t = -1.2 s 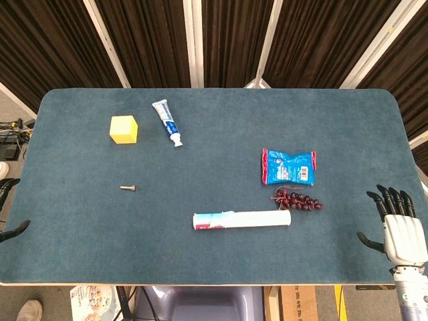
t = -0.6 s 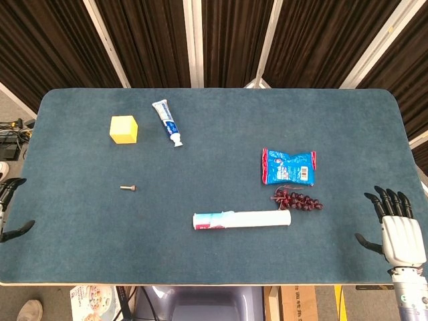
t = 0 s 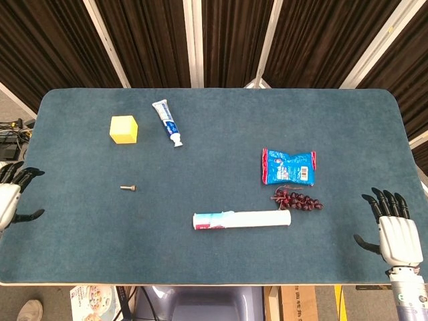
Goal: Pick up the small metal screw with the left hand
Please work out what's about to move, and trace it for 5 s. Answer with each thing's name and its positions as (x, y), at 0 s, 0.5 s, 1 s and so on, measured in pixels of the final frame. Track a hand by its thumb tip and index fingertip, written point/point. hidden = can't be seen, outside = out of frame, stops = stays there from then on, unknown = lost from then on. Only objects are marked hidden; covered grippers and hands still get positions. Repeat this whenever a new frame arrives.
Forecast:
left robot hand: (43, 211)/(44, 173) (73, 197)/(78, 169) (98, 197)/(102, 174) (108, 194)/(111, 175) (114, 192)/(117, 176) (118, 192)/(121, 179) (120, 193)/(123, 181) (122, 193)/(126, 183) stops

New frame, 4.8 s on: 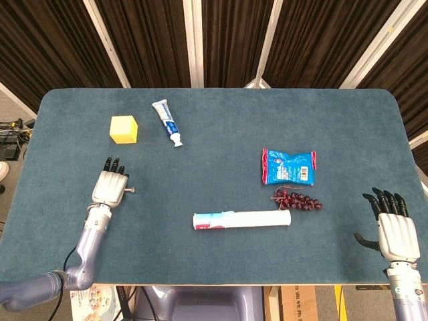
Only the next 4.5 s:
small metal screw: (128, 189) (128, 190) (128, 188) hidden hidden hidden hidden hidden (116, 188) (116, 188)
left robot hand: (123, 191)/(125, 185) (123, 191)/(125, 185) (123, 189)/(125, 183) (120, 185)/(124, 179) (116, 186)/(120, 181) (116, 188)/(120, 182) (117, 188)/(121, 183) (118, 188)/(128, 167) (90, 194)/(96, 146) (46, 217)/(34, 167)

